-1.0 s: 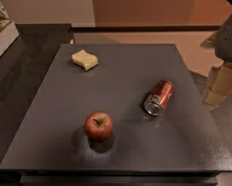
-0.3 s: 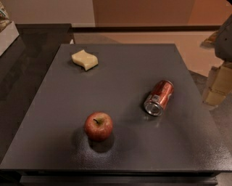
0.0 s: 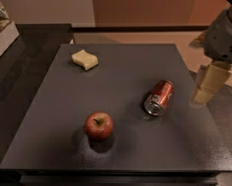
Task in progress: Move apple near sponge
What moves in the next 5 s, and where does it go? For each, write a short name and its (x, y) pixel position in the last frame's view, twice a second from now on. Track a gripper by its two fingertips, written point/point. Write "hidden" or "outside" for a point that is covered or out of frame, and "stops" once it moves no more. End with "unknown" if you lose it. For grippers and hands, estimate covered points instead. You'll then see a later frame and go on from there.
red apple: (99, 126) (99, 126) (99, 126) (99, 126) (99, 126) (99, 126) (99, 126) (98, 125) (97, 121) (98, 99) (102, 78)
robot gripper: (196, 106)/(191, 45) (165, 107)/(160, 48) (144, 116)/(136, 57) (130, 129)/(120, 68) (122, 140)/(112, 77) (115, 149)/(104, 86) (109, 151)/(99, 94) (103, 148)/(96, 102) (99, 137)/(96, 105) (100, 115)/(98, 86) (102, 92)/(102, 68)

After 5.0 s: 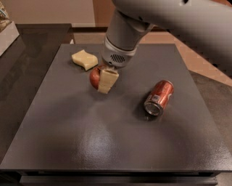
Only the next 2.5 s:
red apple: (102, 78) (103, 68) (104, 61) stops
robot gripper: (102, 92)/(102, 68) (101, 80)/(103, 59) (101, 72)/(104, 53) stops

